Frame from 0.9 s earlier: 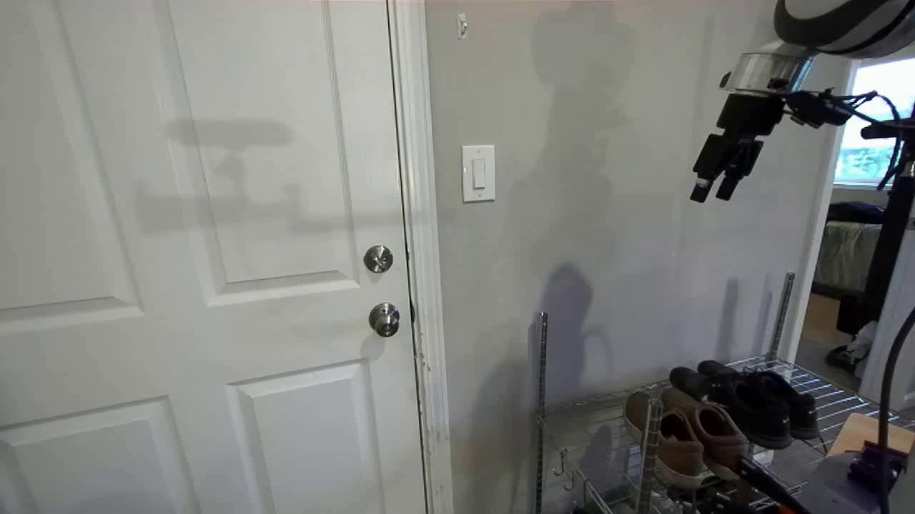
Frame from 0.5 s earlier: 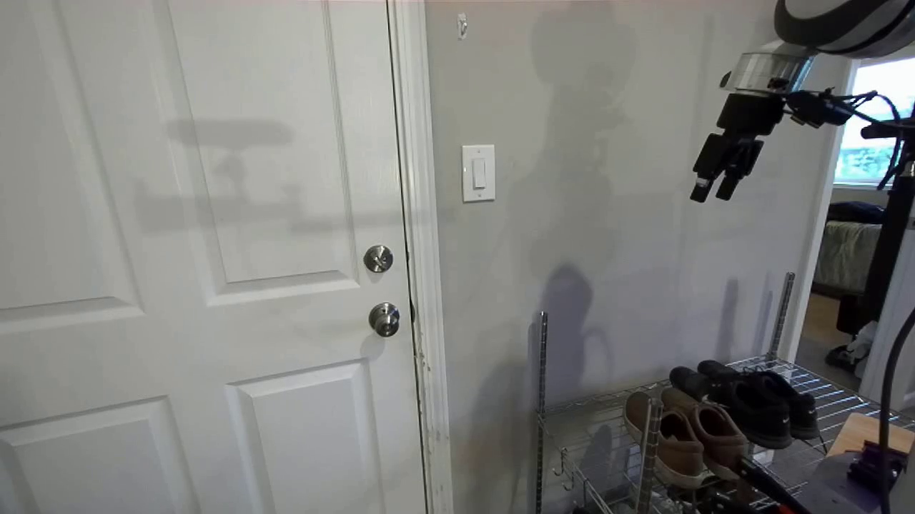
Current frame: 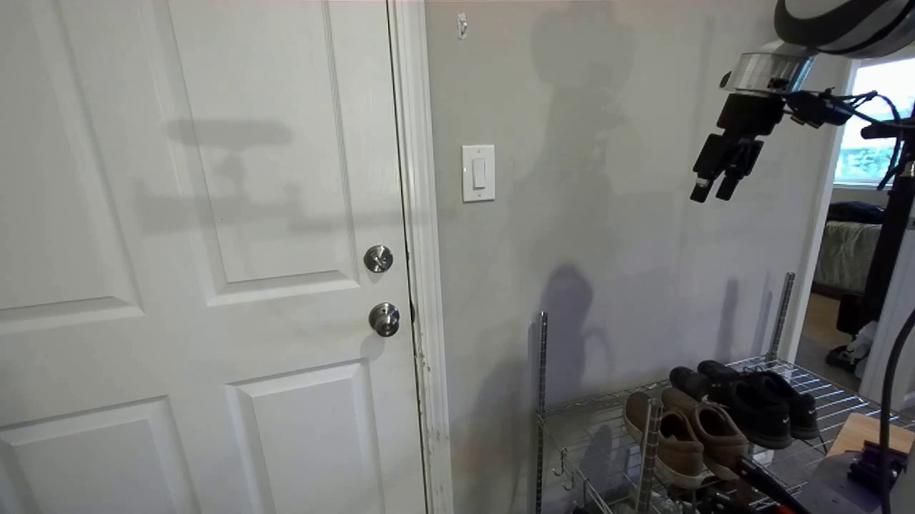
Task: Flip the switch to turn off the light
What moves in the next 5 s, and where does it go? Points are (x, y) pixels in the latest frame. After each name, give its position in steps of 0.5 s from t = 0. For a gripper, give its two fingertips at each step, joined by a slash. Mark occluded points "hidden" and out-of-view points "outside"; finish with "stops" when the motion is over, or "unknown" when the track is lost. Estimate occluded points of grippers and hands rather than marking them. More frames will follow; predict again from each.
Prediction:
gripper: (723, 199)/(699, 201) (717, 196)/(692, 198) (682, 228)/(661, 237) (635, 223)/(613, 239) (616, 207)/(588, 227) (590, 212)/(556, 226) (550, 211)/(518, 219) (542, 200)/(510, 206) (542, 200)/(510, 207) (531, 184)/(497, 184) (512, 177)/(474, 170)

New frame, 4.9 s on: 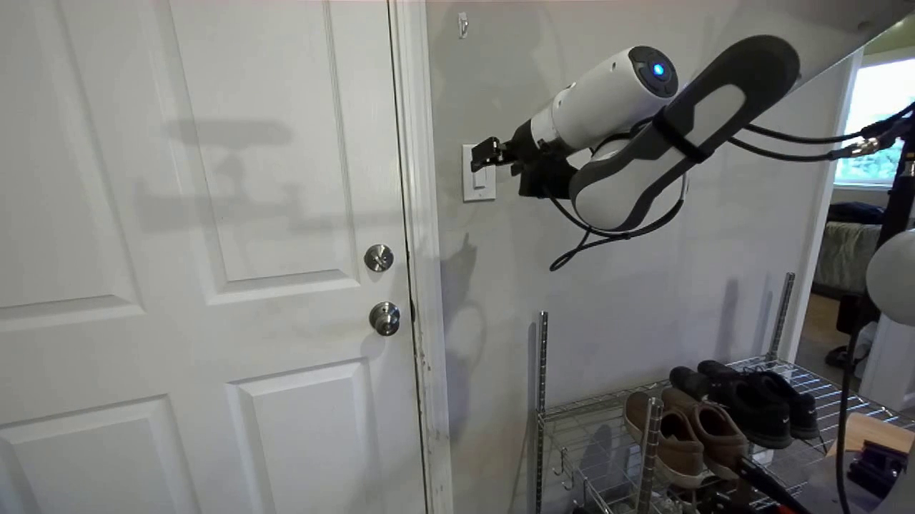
gripper: (511, 172)/(474, 168) (523, 194)/(485, 186) (515, 182)/(477, 174) (531, 178)/(495, 171) (530, 182)/(493, 176) (523, 186)/(487, 181) (517, 184)/(481, 180) (514, 185)/(478, 181) (517, 188)/(482, 182) (523, 190)/(488, 185) (538, 199)/(499, 193)

